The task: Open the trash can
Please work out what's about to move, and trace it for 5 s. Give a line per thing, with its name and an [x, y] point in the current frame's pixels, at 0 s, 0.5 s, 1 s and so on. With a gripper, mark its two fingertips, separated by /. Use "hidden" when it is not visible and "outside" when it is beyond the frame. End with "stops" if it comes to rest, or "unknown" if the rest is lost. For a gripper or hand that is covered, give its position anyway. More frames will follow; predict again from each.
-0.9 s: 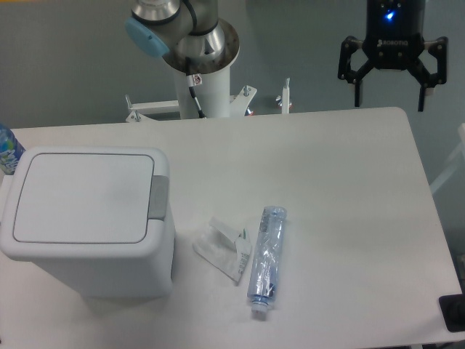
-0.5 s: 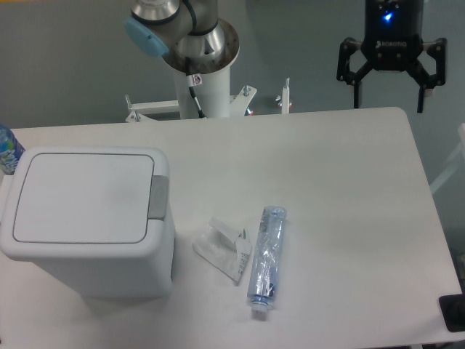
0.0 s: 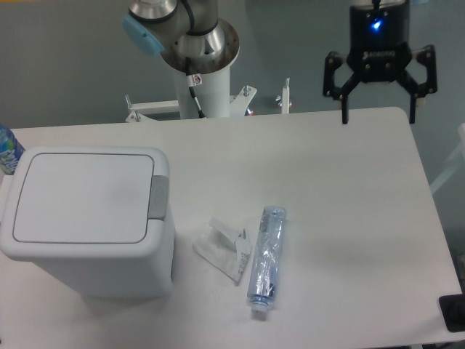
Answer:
gripper: [409, 119]/[348, 120] [373, 149]/[313, 150] [303, 174]/[246, 176] [260, 187]/[211, 191] [241, 196]/[193, 200] [222, 203]/[173, 205] [216, 203]/[167, 205] stops

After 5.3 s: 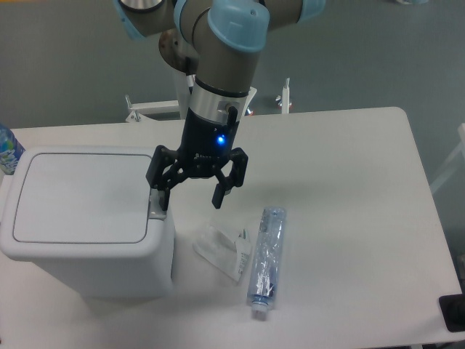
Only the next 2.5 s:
white trash can lid: [84, 198] [66, 187] [49, 176] [19, 168] stops
gripper: [215, 205]/[165, 207] [214, 205]/[165, 207] [215, 206]/[166, 208] [216, 205]/[166, 207] [265, 196]/[206, 199] [336, 177]/[279, 182]

